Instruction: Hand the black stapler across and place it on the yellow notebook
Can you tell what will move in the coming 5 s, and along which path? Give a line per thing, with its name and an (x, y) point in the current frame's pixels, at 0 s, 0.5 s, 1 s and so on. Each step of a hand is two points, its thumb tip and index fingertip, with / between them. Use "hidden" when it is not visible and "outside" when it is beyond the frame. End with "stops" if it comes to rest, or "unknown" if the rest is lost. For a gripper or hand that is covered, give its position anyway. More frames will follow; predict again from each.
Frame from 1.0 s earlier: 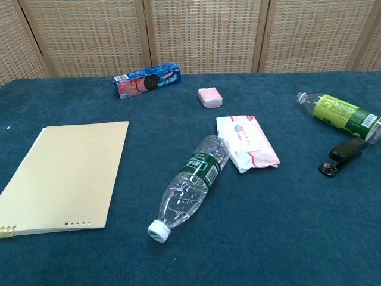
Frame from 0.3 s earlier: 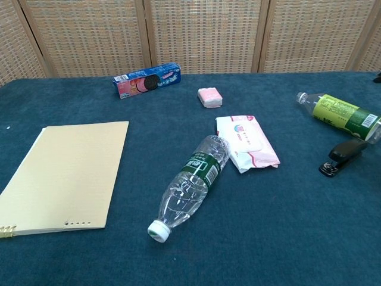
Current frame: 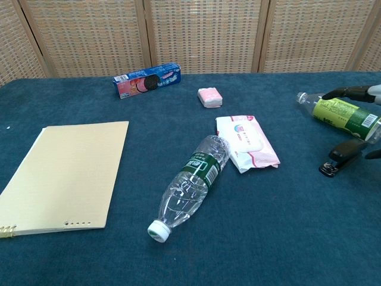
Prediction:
black stapler: (343, 157) (343, 157) (344, 148) (303, 99) (210, 91) (145, 135) (149, 167) (171, 173) stops
clear water bottle with dark green label: (192, 185) (192, 185) (192, 185) (192, 185) (192, 185) (192, 185) (193, 185) (200, 188) stops
right robot hand: (365, 157)/(322, 98) (344, 173)/(310, 146) (335, 157)/(324, 148) (295, 106)/(285, 99) (204, 98)/(190, 89) (142, 139)/(124, 137) (152, 194)/(126, 171) (173, 191)/(111, 161) (222, 122)/(151, 91) (374, 71)/(330, 7) outside

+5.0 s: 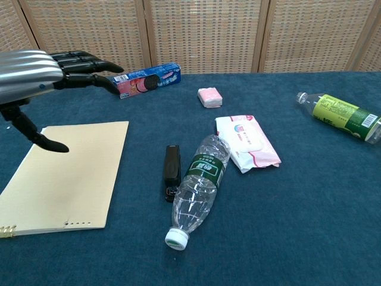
black stapler: (173, 173) (173, 173) (173, 173) (173, 173) (173, 173) (174, 173) (169, 169) (138, 148) (76, 141) (71, 157) (73, 161)
clear water bottle with dark green label: (200, 188) (200, 188) (200, 188) (200, 188) (205, 189) (207, 190) (208, 190) (204, 189) stops
left robot hand: (68, 150)/(119, 94) (128, 159)/(164, 134) (155, 173)/(187, 154) (157, 176)/(186, 159) (166, 182)/(193, 166) (168, 186)/(189, 175) (166, 182)/(184, 173) (140, 162)/(153, 155) (77, 157)/(89, 150) (66, 172)/(86, 156) (53, 169)/(103, 118)

